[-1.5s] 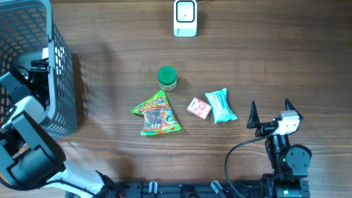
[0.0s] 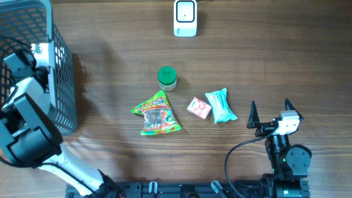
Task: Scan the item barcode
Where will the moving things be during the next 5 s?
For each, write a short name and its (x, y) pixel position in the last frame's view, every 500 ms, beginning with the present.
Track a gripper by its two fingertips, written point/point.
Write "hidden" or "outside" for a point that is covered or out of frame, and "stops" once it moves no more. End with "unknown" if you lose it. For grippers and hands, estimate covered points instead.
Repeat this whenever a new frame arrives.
white and blue packet: (43, 55) (43, 55) (43, 55) (37, 45) (43, 22) (160, 47) (227, 80) (234, 103) stops
robot's left gripper: (42, 62)/(68, 64) (44, 59)/(69, 62) (50, 63)/(68, 64) (46, 58)/(61, 59) (11, 26)/(36, 28) (182, 37)/(195, 55) (221, 92)/(231, 104) (218, 84)/(237, 100) (157, 10)/(192, 30) (20, 2)/(79, 9) (47, 24)/(99, 46)
robot's right gripper: (254, 102)/(285, 99) (254, 102)/(285, 99) (254, 102)/(285, 99) (254, 102)/(285, 99) (254, 102)/(285, 99) (254, 102)/(285, 99) (254, 102)/(285, 99) (254, 102)/(285, 99) (254, 102)/(285, 99) (254, 102)/(285, 100) (249, 102)/(261, 107)

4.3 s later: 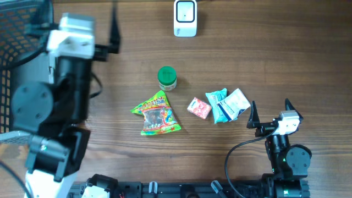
small pink packet: (199, 108) (199, 108) (199, 108) (199, 108) (199, 108) (194, 105) (180, 98) (174, 92) (171, 66) (185, 24) hidden
robot's left gripper: outside/(111, 1) (35, 16)/(86, 29) (43, 113)/(112, 134) (27, 134)/(105, 156) (13, 121)/(92, 137) (13, 121)/(92, 138) (8, 149)/(92, 163) outside (46, 177)/outside (75, 121)/(121, 136) (83, 116)/(124, 130)
robot's right gripper: (254, 102)/(285, 99) (259, 98)/(275, 103) (251, 109)/(266, 124) (222, 90)/(245, 98) (188, 99)/(200, 92) (196, 105)/(197, 104) (179, 100)/(179, 100) (175, 89)/(175, 89) (165, 61)/(166, 61) (199, 8)/(200, 7) (181, 7)/(182, 6)

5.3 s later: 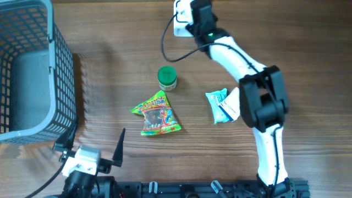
jar with green lid: (167, 78) (167, 78) (167, 78) (167, 78) (167, 78) (167, 78) (168, 81) (182, 90) (201, 98) stops
robot's left gripper: (82, 117)/(122, 129) (114, 102)/(144, 121) (118, 103)/(146, 120) (125, 122)/(149, 135) stops
robot's right gripper: (201, 14)/(202, 13) outside (330, 63)/outside (285, 24)/(311, 42) (185, 72)/(211, 75) (165, 51)/(188, 66) (156, 70)/(176, 84) (187, 100)/(206, 98) (180, 90)/(206, 82) (183, 77)/(212, 79) (195, 80)/(212, 99)

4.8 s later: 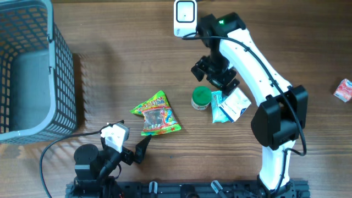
jar with green lid: (201, 98) (201, 98) (198, 95) (196, 93) (196, 93) (196, 93) (191, 100) (179, 83) (178, 85) (178, 85) (174, 92)
robot's right gripper: (201, 82)/(223, 98) (192, 87)/(208, 106) (189, 96)/(205, 101) (182, 85)/(208, 82) (183, 94)/(208, 97) (182, 96)/(205, 98) (186, 108)/(203, 107) (173, 89)/(188, 81) (168, 88)/(191, 76) (170, 90)/(185, 82) (164, 106)/(180, 103)

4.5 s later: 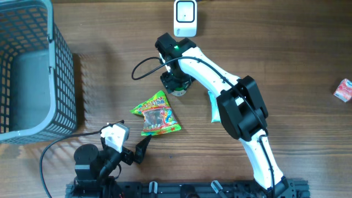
small pink packet: (344, 90) (344, 90) (344, 90) (344, 90) (344, 90) (344, 90) (345, 91) (347, 94) (349, 97) stops
jar with green lid: (178, 85) (174, 92) (169, 99) (194, 99) hidden hidden hidden hidden (339, 74) stops
robot's right gripper: (170, 90)/(185, 82) (164, 106)/(180, 103) (155, 99)/(173, 98) (178, 97)/(198, 90) (181, 10)/(202, 5) (176, 10)/(193, 5) outside (318, 63)/(332, 75) outside (216, 66)/(243, 78) (254, 96)/(281, 115)

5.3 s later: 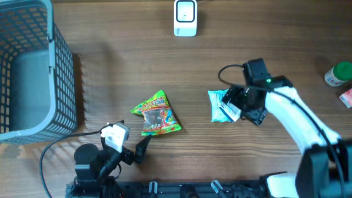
white and blue packet: (235, 105) (235, 106) (234, 106) (233, 107) (222, 87) (217, 72) (206, 50) (212, 20) (204, 8) (191, 7) (190, 5)
robot's right gripper: (226, 102)/(248, 117) (234, 88)/(250, 108) (233, 95)/(249, 114) (233, 95)/(246, 111) (220, 85)/(231, 96) (213, 58)/(212, 56) (194, 48)/(204, 51) (209, 5)/outside (188, 5)/outside (170, 11)/outside (161, 22)/(158, 9)

